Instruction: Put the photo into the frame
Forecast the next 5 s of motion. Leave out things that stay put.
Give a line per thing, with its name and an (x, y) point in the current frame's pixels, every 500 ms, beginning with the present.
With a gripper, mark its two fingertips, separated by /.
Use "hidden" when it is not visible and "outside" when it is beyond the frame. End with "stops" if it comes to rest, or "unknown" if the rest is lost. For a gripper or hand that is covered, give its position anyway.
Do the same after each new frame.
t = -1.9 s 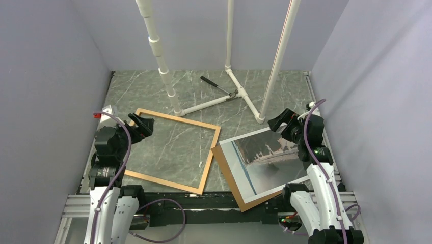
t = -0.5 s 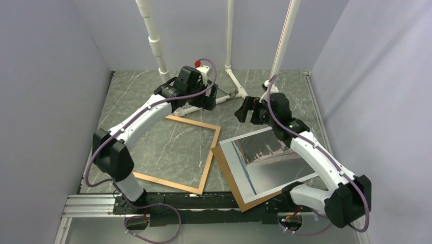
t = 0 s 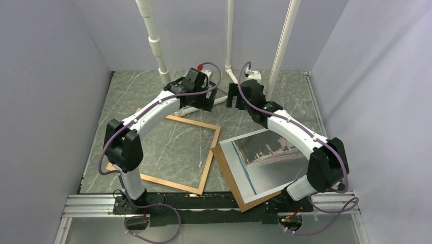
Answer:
white PVC pipe stand: (220, 69) (220, 69) (229, 70) (234, 71) (235, 69) (233, 69) (233, 69) (237, 69) stops
black-handled hammer: (219, 88) (219, 88) (223, 90) (227, 91) (228, 91) (228, 90) stops
robot's left gripper: (193, 102)/(211, 107) (190, 103)/(208, 109) (188, 106)/(206, 113) (189, 108)/(206, 115) (190, 103)/(206, 110) (187, 98)/(203, 105) (186, 93)/(201, 101) (184, 101)/(199, 108) (190, 120)/(205, 126) (182, 138)/(198, 140) (169, 133)/(187, 131)
robot's right gripper: (229, 99)/(248, 100) (236, 85)/(255, 88) (249, 87)/(267, 93) (254, 87)/(272, 94) (249, 88)/(267, 95) (238, 93)/(256, 96) (232, 98)/(248, 98) (239, 97)/(257, 98) (241, 104)/(258, 104) (235, 117)/(251, 115) (211, 144)/(225, 136)

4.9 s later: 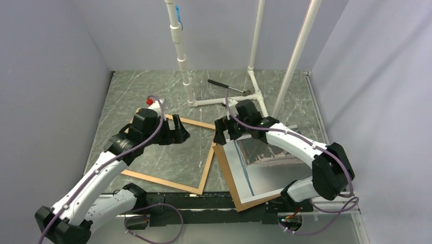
wooden picture frame: (167, 149) (167, 149) (167, 149) (168, 149) (170, 148) (172, 145) (172, 139) (167, 134) (166, 126) stops
photo print with white border: (271, 162) (271, 162) (271, 162) (271, 162) (271, 162) (272, 161) (276, 161) (280, 160) stops
brown backing board: (264, 167) (264, 167) (264, 167) (264, 167) (264, 167) (265, 167) (269, 166) (272, 165) stops
robot's left gripper: (171, 136)/(189, 134) (154, 118)/(173, 116) (146, 116)/(165, 113) (144, 119)/(163, 116) (147, 119)/(166, 116) (140, 123)/(161, 116) (127, 129)/(148, 118) (129, 132)/(150, 122) (135, 136)/(155, 126) (144, 139)/(159, 128) (145, 137)/(152, 126)
robot's right gripper: (214, 141)/(227, 133) (195, 173)/(206, 158) (173, 197)/(181, 179) (178, 193)/(184, 180) (179, 188)/(180, 187) (176, 183)/(178, 181) (173, 172)/(175, 170) (162, 159)/(164, 158) (167, 140)/(169, 140) (170, 144)/(172, 144) (172, 146)/(174, 146)

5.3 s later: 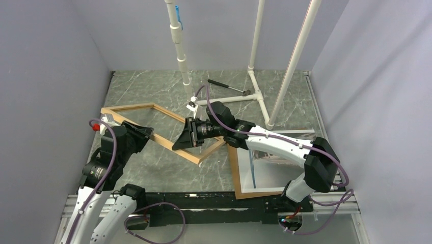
wooden picture frame: (169, 129) (170, 129) (171, 128) (171, 127) (171, 127) (171, 126) (170, 125) (169, 119) (167, 121) (172, 132) (181, 131)
robot's left gripper: (147, 134)/(152, 128) (148, 135)/(150, 130) (149, 135)/(151, 131) (149, 135)/(151, 131) (149, 135)/(151, 131) (149, 135)/(151, 131) (142, 139)/(151, 123) (132, 132)/(145, 118) (132, 132)/(146, 119) (133, 131)/(147, 119) (135, 134)/(150, 121)
robot's right gripper: (173, 147)/(175, 147) (172, 151)/(175, 150) (161, 144)/(177, 132) (156, 162)/(173, 142) (168, 163)/(179, 146) (178, 154)/(181, 149) (178, 154)/(181, 150) (183, 139)/(187, 134) (177, 133)/(181, 130) (194, 134)/(197, 134) (203, 140)/(207, 140)

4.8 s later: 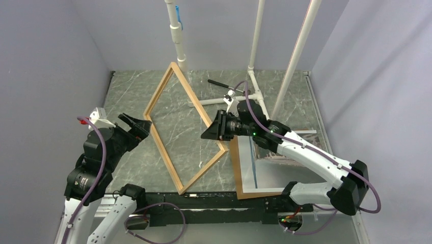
wooden picture frame: (181, 131) (182, 131) (189, 136) (196, 141) (196, 145) (193, 147) (187, 147) (186, 148) stops
robot's left gripper: (135, 133)/(150, 121) (136, 134)/(151, 122) (137, 135)/(152, 122) (138, 135)/(153, 122) (140, 135)/(155, 123) (143, 136)/(159, 124) (145, 136)/(160, 124) (145, 137)/(160, 126) (146, 138)/(161, 127) (148, 140)/(163, 129) (152, 142)/(167, 132)
robot's right gripper: (201, 137)/(205, 137) (207, 143)/(210, 143) (219, 154)/(221, 154) (223, 168)/(225, 169) (220, 172)/(222, 173) (218, 178)/(222, 179) (214, 175)/(220, 176) (215, 173)/(231, 172) (215, 166)/(225, 164) (217, 163)/(220, 163) (214, 163)/(221, 162)

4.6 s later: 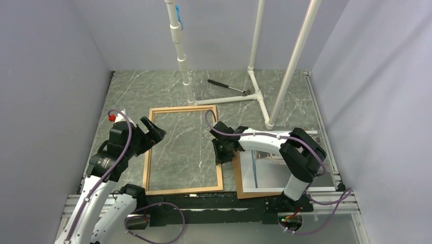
robot's left gripper: (149, 142)/(164, 131) (154, 142)/(169, 132) (180, 142)/(194, 137) (214, 145)/(230, 143) (232, 148)/(249, 146) (228, 148)/(245, 147) (223, 149)/(240, 147) (224, 145)/(239, 143) (229, 149)/(244, 147) (236, 151)/(249, 147) (235, 151)/(248, 145)
robot's right gripper: (217, 163)/(220, 163) (211, 162)/(222, 161) (212, 154)/(228, 152) (244, 150)/(261, 155) (259, 154)/(276, 162) (251, 154)/(269, 161) (228, 152)/(243, 158) (234, 151)/(250, 159) (263, 146)/(277, 159) (281, 146)/(293, 162) (282, 146)/(292, 163)

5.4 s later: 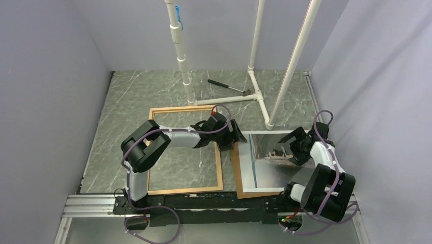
robot's left gripper: (233, 147)/(246, 141) (233, 133)/(247, 129) (235, 131)/(246, 128) (236, 134)/(244, 131) (235, 134)/(243, 132) (236, 137)/(242, 135) (237, 141)/(239, 141) (236, 142)/(236, 142) (228, 137)/(228, 137) (208, 140)/(208, 140) (219, 131)/(228, 130)
robot's right gripper: (279, 143)/(289, 159) (276, 140)/(286, 156) (276, 141)/(285, 156) (273, 142)/(283, 156) (270, 140)/(279, 154) (269, 140)/(277, 154) (268, 140)/(276, 153) stops

